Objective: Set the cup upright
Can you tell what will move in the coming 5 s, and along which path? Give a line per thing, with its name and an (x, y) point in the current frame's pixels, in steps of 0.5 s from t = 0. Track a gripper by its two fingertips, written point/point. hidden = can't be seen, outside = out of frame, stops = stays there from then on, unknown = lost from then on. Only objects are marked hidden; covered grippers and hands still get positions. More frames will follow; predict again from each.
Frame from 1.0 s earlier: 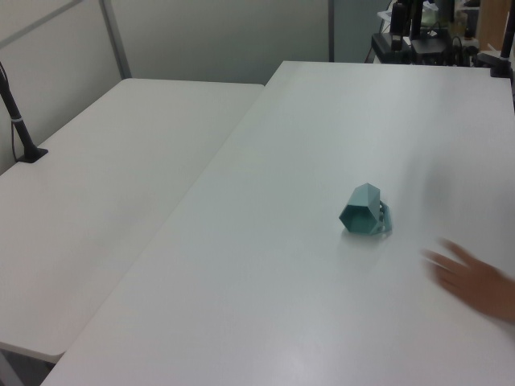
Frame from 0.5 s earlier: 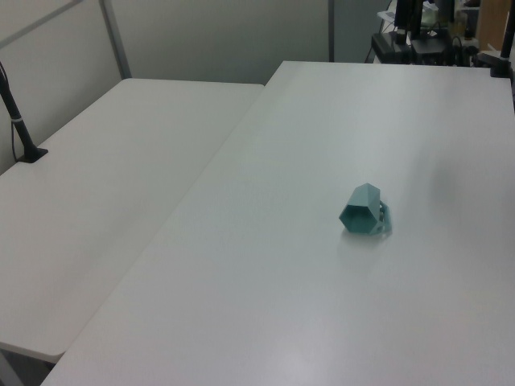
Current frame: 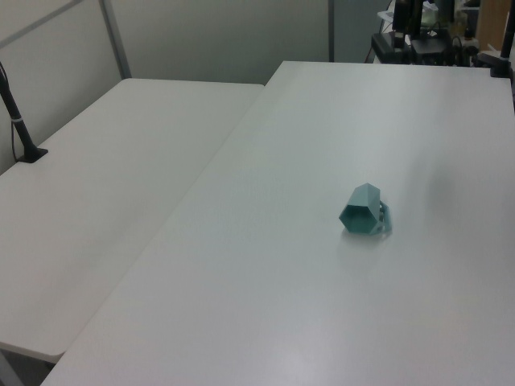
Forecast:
teal hexagonal cup: (365, 211) (365, 211) (365, 211) (365, 211) (365, 211) hidden hidden hidden hidden hidden (348, 156)
gripper: (407, 35)/(398, 47) (385, 52)/(372, 71) (364, 98)/(351, 132) (365, 139)/(354, 182) (361, 171)/(354, 214) (361, 182)/(356, 222) (363, 191)/(359, 226) (363, 192)/(360, 219) (358, 194)/(357, 198) (355, 185)/(354, 189) (352, 137)/(352, 138)

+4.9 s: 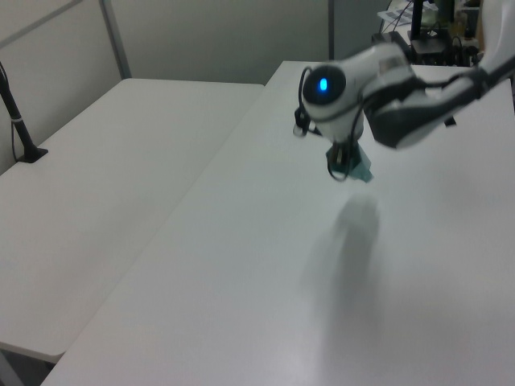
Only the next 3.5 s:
teal hexagonal cup: (349, 160) (344, 144) (365, 137) (375, 146) (376, 152) (378, 155) stops
gripper: (352, 146)/(352, 148) (351, 129)/(350, 130) (377, 121)/(376, 122) (384, 138)/(383, 139) (385, 143)/(384, 143) (389, 143)/(383, 146) (395, 132)/(377, 143) (381, 82)/(358, 93)

